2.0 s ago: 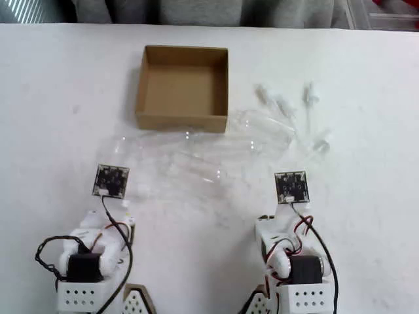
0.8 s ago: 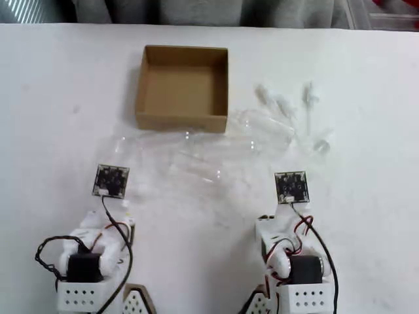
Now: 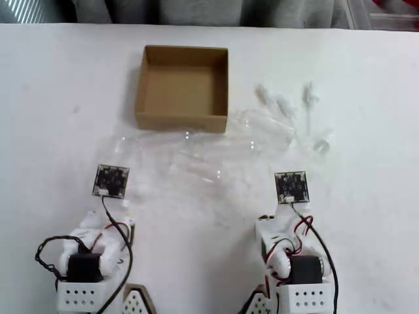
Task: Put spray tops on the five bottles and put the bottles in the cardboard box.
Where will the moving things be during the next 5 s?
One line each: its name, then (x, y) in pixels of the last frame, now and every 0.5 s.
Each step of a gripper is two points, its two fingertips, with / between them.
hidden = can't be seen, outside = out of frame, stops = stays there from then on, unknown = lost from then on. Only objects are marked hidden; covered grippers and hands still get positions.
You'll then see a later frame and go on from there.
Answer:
left gripper: (126, 213)/(118, 213) (126, 213)/(118, 213) (121, 209)/(113, 209) (118, 204)/(110, 202) (139, 178)/(132, 173) (166, 170)/(161, 157) (188, 193)/(187, 165) (202, 191)/(201, 164) (208, 195)/(207, 164) (212, 200)/(210, 164) (213, 207)/(211, 165)
right gripper: (270, 218)/(276, 218) (270, 218)/(276, 218) (266, 209)/(273, 209) (290, 198)/(296, 198) (290, 202)/(296, 201) stops

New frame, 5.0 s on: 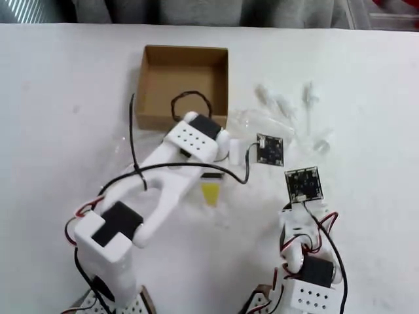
clear plastic bottle: (197, 168) (198, 173) (200, 175) (207, 173) (211, 179) (212, 185) stops
left gripper: (213, 207)/(211, 165) (213, 211)/(213, 171) (213, 207)/(213, 172) (231, 194)/(217, 166) (238, 191)/(215, 162) (235, 203)/(215, 165) (235, 220)/(219, 177) (238, 208)/(218, 172) (237, 209)/(220, 174) (238, 208)/(222, 174) (238, 204)/(222, 174)

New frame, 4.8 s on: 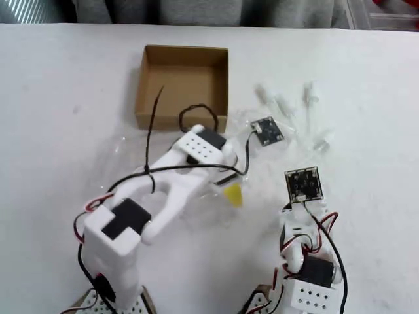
clear plastic bottle: (212, 186) (212, 183) (210, 180) (194, 176) (148, 181) (100, 188) (72, 197) (58, 203) (45, 206) stops
left gripper: (240, 206)/(223, 174) (236, 202)/(222, 173) (232, 197)/(220, 170) (223, 184)/(201, 161) (178, 166)/(149, 151) (127, 162)/(93, 155) (85, 165)/(54, 172) (58, 164)/(31, 183) (38, 169)/(13, 191) (39, 171)/(14, 193) (40, 174)/(15, 195)
right gripper: (290, 204)/(296, 203) (290, 204)/(296, 203) (290, 204)/(296, 203) (290, 204)/(296, 203) (290, 204)/(296, 203) (285, 205)/(291, 203) (271, 208)/(277, 206) (259, 205)/(265, 202) (241, 195)/(247, 190) (193, 194)/(201, 186) (145, 194)/(155, 182)

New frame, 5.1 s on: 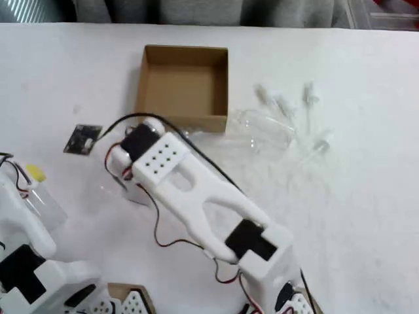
clear plastic bottle: (43, 204) (43, 204) (43, 204) (43, 204) (43, 204) (44, 203) (46, 202) (61, 181) (76, 160) (97, 147) (116, 144)
left gripper: (41, 174)/(16, 196) (41, 174)/(16, 196) (41, 174)/(16, 196) (41, 174)/(16, 196) (41, 174)/(16, 195) (43, 173)/(18, 194) (44, 171)/(19, 193) (63, 147)/(35, 163) (83, 122)/(50, 133) (111, 110)/(74, 115) (140, 116)/(99, 115)
right gripper: (136, 194)/(146, 181) (132, 192)/(144, 178) (128, 190)/(142, 174) (132, 197)/(143, 184) (136, 195)/(142, 186) (143, 186)/(150, 178) (149, 169)/(156, 162) (201, 159)/(208, 153) (252, 149)/(261, 145) (284, 136)/(294, 133) (279, 119)/(290, 116)

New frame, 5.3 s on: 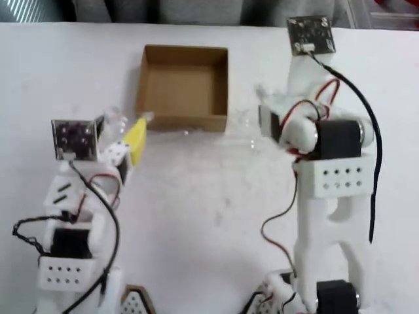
clear plastic bottle: (118, 142) (140, 151) (145, 153) (145, 154) (144, 153) (144, 152) (143, 152) (143, 152) (142, 151) (139, 149) (136, 146)
white spray top with tube: hidden (224, 78) (176, 60) (146, 52) (144, 52) (145, 56) (147, 66) (150, 82) (151, 92) (149, 101) (147, 111)
left gripper: (145, 118)/(104, 116) (172, 138)/(134, 127) (175, 139)/(141, 127) (175, 140)/(141, 128) (174, 139)/(140, 127) (173, 139)/(138, 127) (173, 139)/(137, 127) (172, 139)/(137, 127) (171, 138)/(136, 126) (168, 134)/(133, 123) (165, 130)/(130, 121)
right gripper: (267, 109)/(281, 106) (210, 68)/(231, 61) (159, 42)/(185, 35) (128, 33)/(154, 24) (126, 33)/(153, 25) (127, 37)/(153, 28) (130, 47)/(155, 38) (135, 64)/(158, 56) (138, 75)/(161, 69) (138, 86)/(161, 82) (137, 96)/(161, 95)

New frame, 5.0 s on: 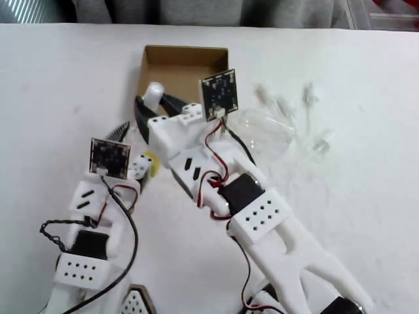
clear plastic bottle: (136, 146) (136, 146) (136, 146) (136, 146) (136, 146) (136, 146) (136, 145) (136, 144) (136, 143) (134, 133) (130, 116)
white spray top with tube: (147, 111) (145, 117) (143, 123) (142, 127) (142, 127) (142, 127) (142, 127) (142, 126) (142, 125) (138, 115) (130, 97)
left gripper: (165, 130)/(130, 121) (165, 130)/(130, 121) (165, 130)/(130, 121) (166, 130)/(130, 121) (166, 130)/(130, 121) (166, 130)/(130, 121) (166, 129)/(130, 120) (166, 128)/(129, 119) (166, 127)/(129, 118) (163, 114)/(123, 106) (157, 91)/(112, 82)
right gripper: (137, 96)/(161, 95) (135, 105)/(162, 99) (132, 113)/(162, 102) (144, 114)/(180, 99) (172, 105)/(213, 90) (177, 107)/(197, 101) (183, 110)/(190, 109) (190, 113)/(197, 113) (197, 117)/(204, 117) (218, 126)/(225, 126) (250, 140)/(257, 140)

